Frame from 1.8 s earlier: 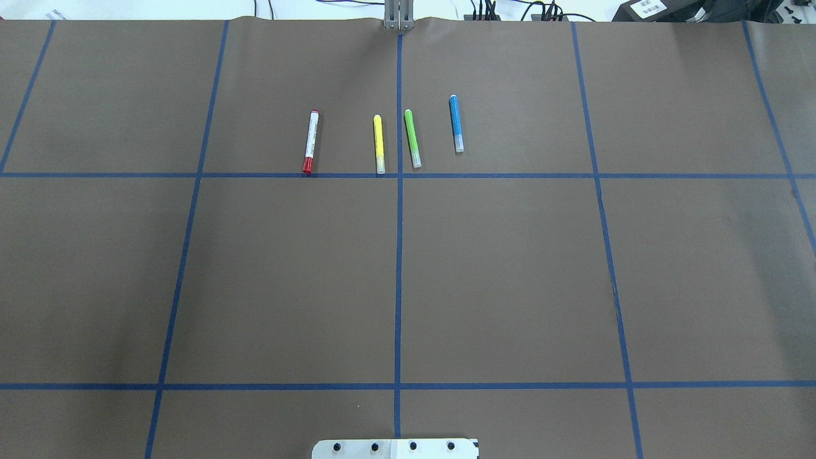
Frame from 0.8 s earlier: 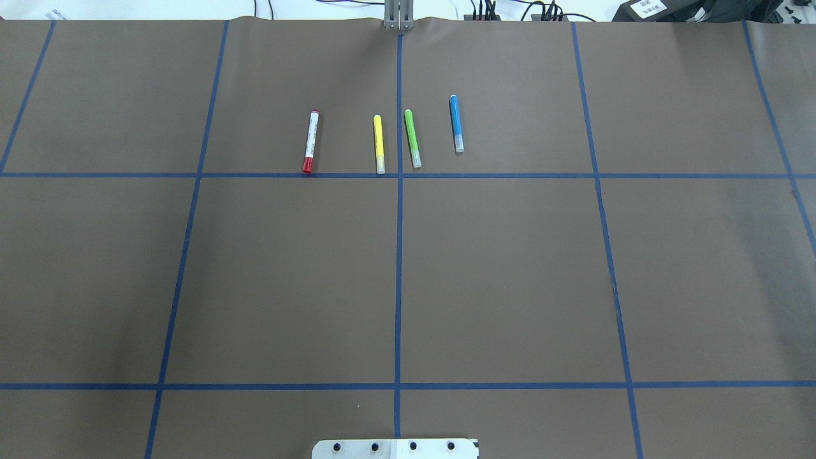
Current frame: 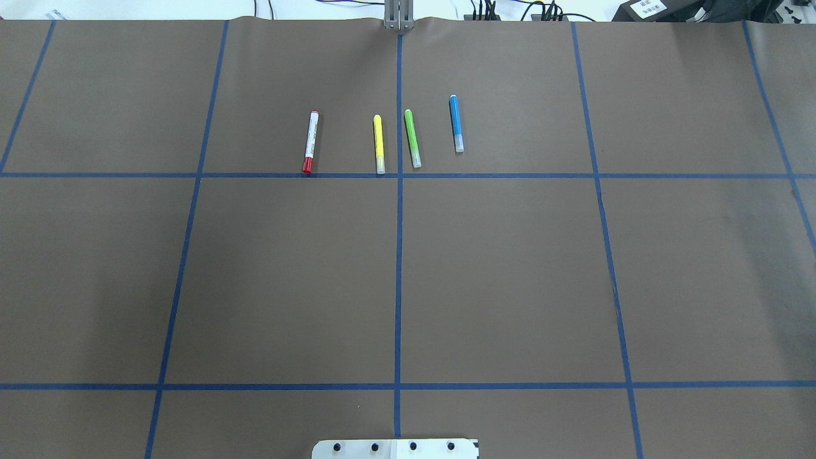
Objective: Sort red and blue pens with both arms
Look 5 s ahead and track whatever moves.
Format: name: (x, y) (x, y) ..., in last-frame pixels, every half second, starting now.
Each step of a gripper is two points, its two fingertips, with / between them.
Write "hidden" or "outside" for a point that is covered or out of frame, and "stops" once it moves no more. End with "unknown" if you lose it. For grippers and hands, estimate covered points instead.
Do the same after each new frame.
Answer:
white pen with red cap: (311, 142) (311, 142) (311, 142) (311, 142) (311, 142) (311, 142) (311, 142) (312, 142) (314, 139) (304, 121) (264, 92)
robot's left gripper: outside (28, 96)/(79, 106) (200, 116)/(246, 122) (271, 117)/(315, 120) (293, 141)/(334, 145) (298, 152)/(337, 157) (299, 156)/(329, 159) (302, 157)/(324, 160) (312, 158)/(320, 159) (310, 141)/(318, 141) (261, 115)/(269, 114)
robot's right gripper: outside outside (771, 143)/(812, 127) (750, 142)/(792, 128) (703, 132)/(748, 129) (695, 132)/(740, 130) (693, 133)/(738, 131) (688, 132)/(733, 131) (687, 132)/(732, 130) (671, 121)/(718, 123) (580, 110)/(626, 115)

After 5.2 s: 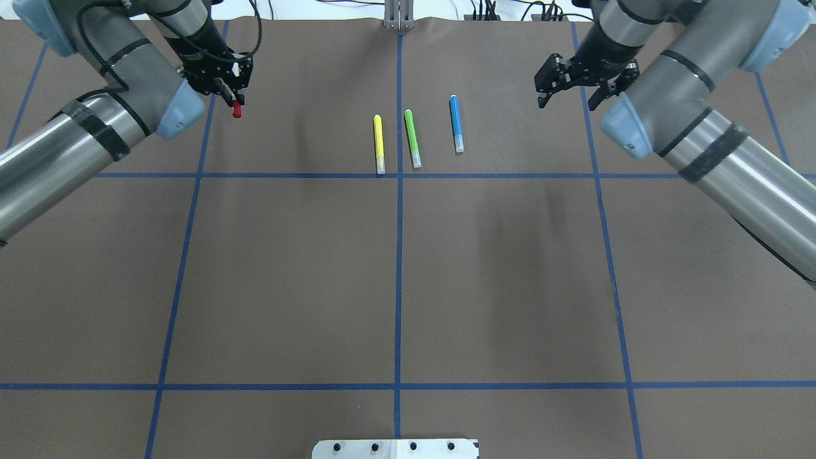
white pen with red cap: (240, 83) (162, 61) (124, 48) (100, 46) (87, 54) (67, 67) (47, 80) (27, 93) (24, 96) (22, 99) hidden
blue pen: (456, 124) (456, 124) (456, 124) (456, 124) (456, 124) (456, 124) (456, 124) (456, 124) (457, 123) (461, 114) (477, 88)
robot's left gripper: (234, 104)/(243, 103) (159, 86)/(168, 84) (121, 72)/(129, 70) (100, 70)/(108, 69) (87, 79)/(96, 78) (64, 91)/(74, 89) (39, 110)/(49, 109) (24, 116)/(34, 115) (21, 117)/(31, 116) (19, 119)/(29, 118) outside
robot's right gripper: (545, 106)/(591, 109) (489, 104)/(535, 103) (459, 123)/(500, 122) (445, 133)/(482, 131) (450, 135)/(482, 134) (454, 139)/(482, 137) (455, 146)/(481, 144) (456, 149)/(479, 147) (458, 149)/(474, 147) (462, 138)/(469, 138) (474, 110)/(481, 109)

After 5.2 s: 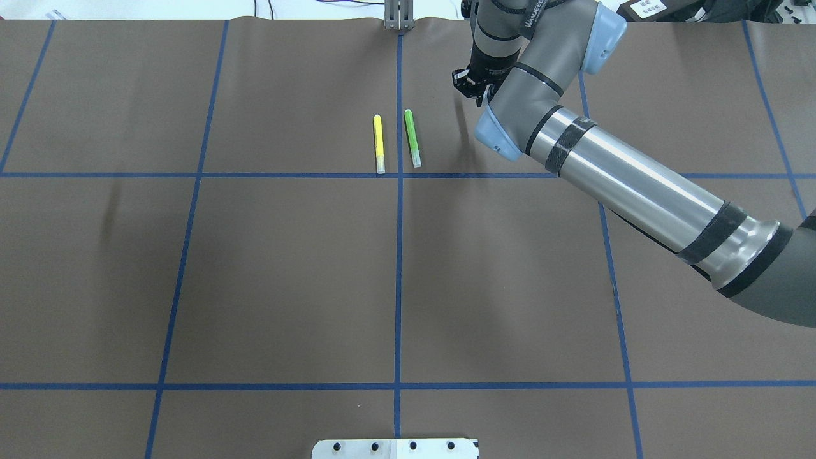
blue pen: (483, 78) (508, 58) (548, 30) (584, 25) (619, 29) (663, 28) (708, 27) (757, 33) (795, 46) (798, 53) (800, 53)
robot's right gripper: (481, 104)/(489, 104) (504, 89)/(512, 88) (544, 64)/(552, 64) (583, 58)/(592, 58) (604, 63)/(613, 63) (643, 60)/(652, 59) (723, 56)/(732, 53) (804, 64)/(813, 59) outside outside outside

